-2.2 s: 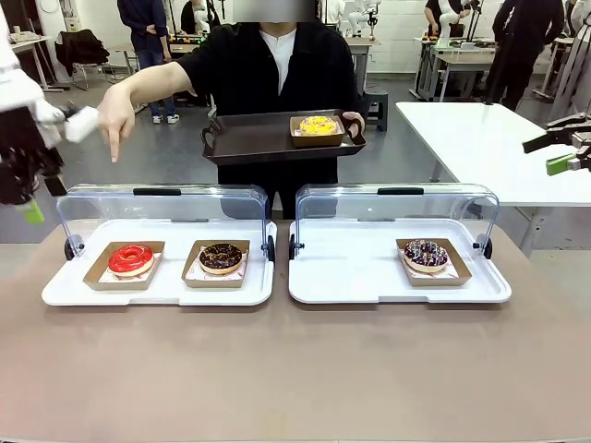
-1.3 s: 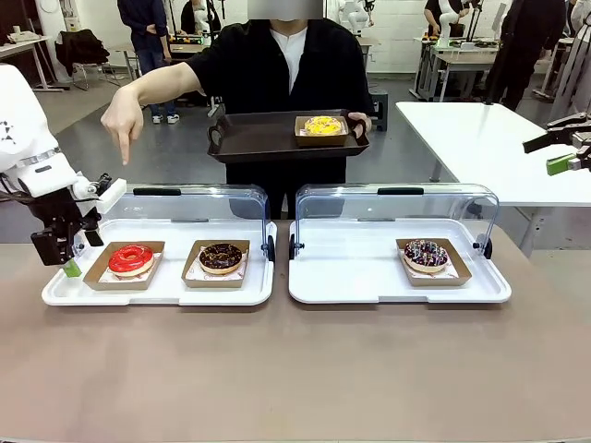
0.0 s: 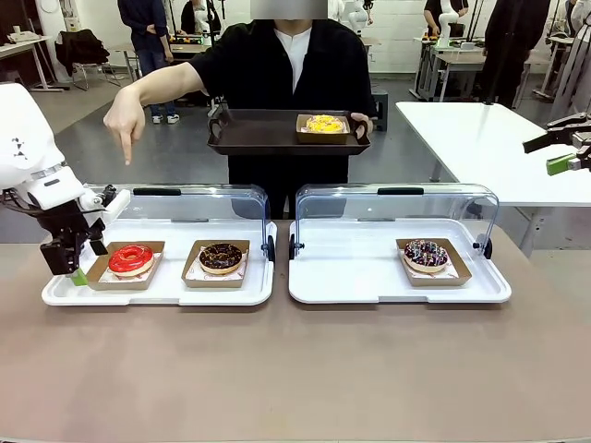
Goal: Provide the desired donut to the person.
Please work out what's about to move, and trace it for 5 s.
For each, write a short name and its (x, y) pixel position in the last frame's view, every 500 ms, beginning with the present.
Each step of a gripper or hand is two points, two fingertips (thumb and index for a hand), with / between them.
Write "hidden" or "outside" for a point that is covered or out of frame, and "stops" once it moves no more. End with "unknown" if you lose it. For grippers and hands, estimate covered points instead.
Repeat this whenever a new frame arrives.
red glazed donut in paper box: (126, 265) (126, 265) (126, 265) (126, 265) (126, 264) (127, 263) (119, 256) (100, 237) (88, 202) (88, 167) (91, 153)
hand on the left: (136, 140)/(127, 164) (136, 140)/(127, 164) (136, 140)/(128, 163) (137, 139)/(129, 162) (137, 138)/(129, 162) (137, 137)/(128, 160) (144, 131)/(135, 149) (163, 116)/(152, 123) (207, 119)/(197, 132) (226, 125)/(217, 140) (222, 126)/(213, 141)
robot's left gripper: (82, 283)/(103, 255) (82, 294)/(102, 266) (82, 295)/(101, 267) (87, 294)/(101, 273) (92, 290)/(99, 280) (95, 286)/(95, 285) (93, 285)/(93, 284) (63, 256)/(63, 256) (29, 228)/(30, 228) (38, 171)/(39, 171) (43, 165)/(44, 164)

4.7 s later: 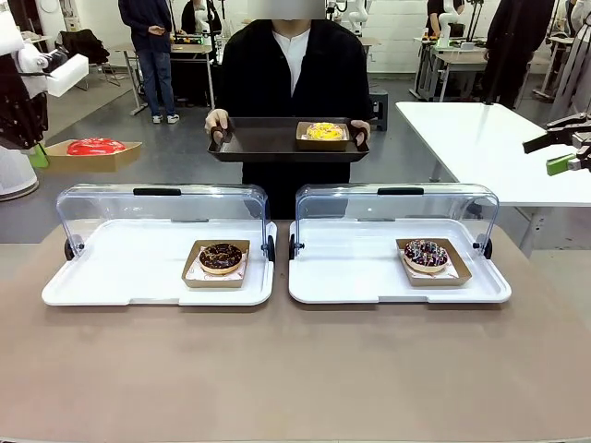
red glazed donut in paper box: (91, 154) (91, 152) (93, 135) (95, 119) (106, 105) (154, 106) (198, 123) (214, 134) (223, 142) (227, 149) (225, 156)
dark serving tray with handles: (288, 139) (284, 138) (280, 150) (276, 161) (272, 170) (272, 172) (272, 172) (272, 171) (271, 170) stops
yellow sprinkled donut in paper box: (322, 136) (319, 134) (319, 145) (319, 157) (319, 166) (318, 168) (318, 168) (318, 167) (317, 165) stops
hand on the left: (225, 126)/(217, 141) (220, 126)/(210, 141) (212, 134)/(200, 147) (203, 142)/(191, 152) (196, 148)/(183, 157) (195, 149)/(182, 159) (191, 148)/(181, 160) stops
hand on the right: (352, 123)/(359, 142) (356, 113)/(359, 139) (355, 122)/(361, 146) (353, 132)/(363, 153) (352, 140)/(364, 159) (351, 141)/(364, 161) (351, 140)/(363, 160) (350, 139)/(363, 159) (350, 137)/(362, 158) stops
robot's left gripper: (43, 166)/(43, 165) (43, 164)/(43, 163) (43, 164)/(43, 164) (43, 165)/(43, 165) (47, 108)/(48, 108) (106, 113)/(106, 112) (160, 128)/(160, 128) (186, 141)/(186, 141) (192, 148)/(192, 148) (196, 155)/(198, 153) (194, 155)/(201, 148)

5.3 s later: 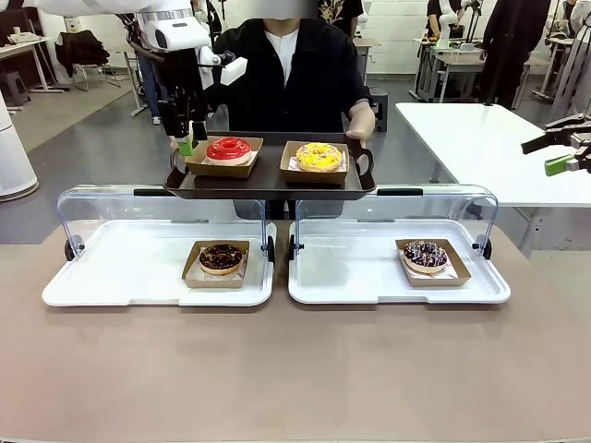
red glazed donut in paper box: (225, 156) (223, 155) (223, 156) (224, 156) (237, 139) (265, 127) (327, 129) (397, 132) (449, 137) (486, 143) (502, 153)
dark serving tray with handles: (271, 166) (268, 165) (268, 166) (270, 166) (279, 149) (306, 136) (366, 134) (421, 134) (457, 135) (481, 139) (496, 148)
yellow sprinkled donut in paper box: (315, 162) (312, 162) (312, 162) (313, 161) (320, 144) (342, 130) (393, 127) (437, 123) (457, 124) (469, 128) (485, 135)
hand on the left: (189, 146)/(180, 157) (187, 144)/(177, 156) (186, 145)/(178, 157) (187, 144)/(179, 158) (202, 128)/(195, 144) (233, 120)/(226, 135) (293, 126)/(293, 140) (367, 133)/(375, 145) (435, 145)/(436, 153) (488, 158)/(476, 164) (506, 167)/(497, 174)
hand on the right: (348, 134)/(360, 153) (345, 132)/(358, 152) (344, 133)/(358, 153) (344, 132)/(358, 153) (350, 124)/(363, 145) (364, 116)/(377, 136) (390, 114)/(403, 125) (405, 111)/(423, 117) (414, 113)/(433, 119) (425, 120)/(439, 127) (442, 127)/(452, 134)
robot's left gripper: (190, 155)/(203, 142) (186, 151)/(204, 134) (158, 143)/(183, 124) (88, 146)/(119, 123) (65, 154)/(96, 129) (69, 155)/(100, 130) (69, 155)/(100, 130) (40, 117)/(61, 98) (3, 151)/(27, 125) outside/(22, 144) outside/(20, 144)

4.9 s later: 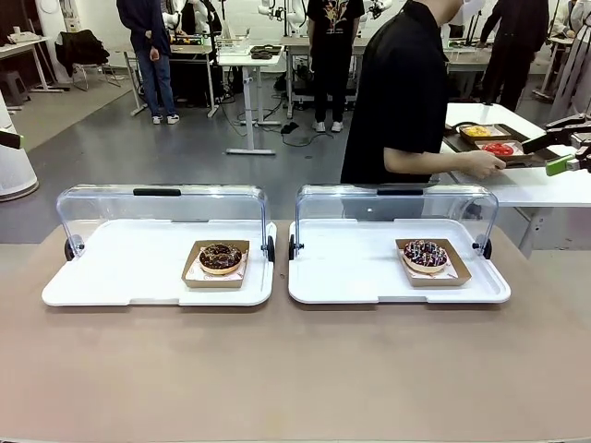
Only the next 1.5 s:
red glazed donut in paper box: (501, 151) (504, 161) stops
dark serving tray with handles: (494, 146) (497, 155) stops
yellow sprinkled donut in paper box: (483, 134) (488, 141) (489, 145) (489, 146)
hand on the left: (505, 165)/(495, 173) (505, 174)/(498, 183) (508, 178)/(501, 186) (508, 179)/(501, 187)
hand on the right: (440, 126)/(450, 132) (450, 131)/(457, 138) stops

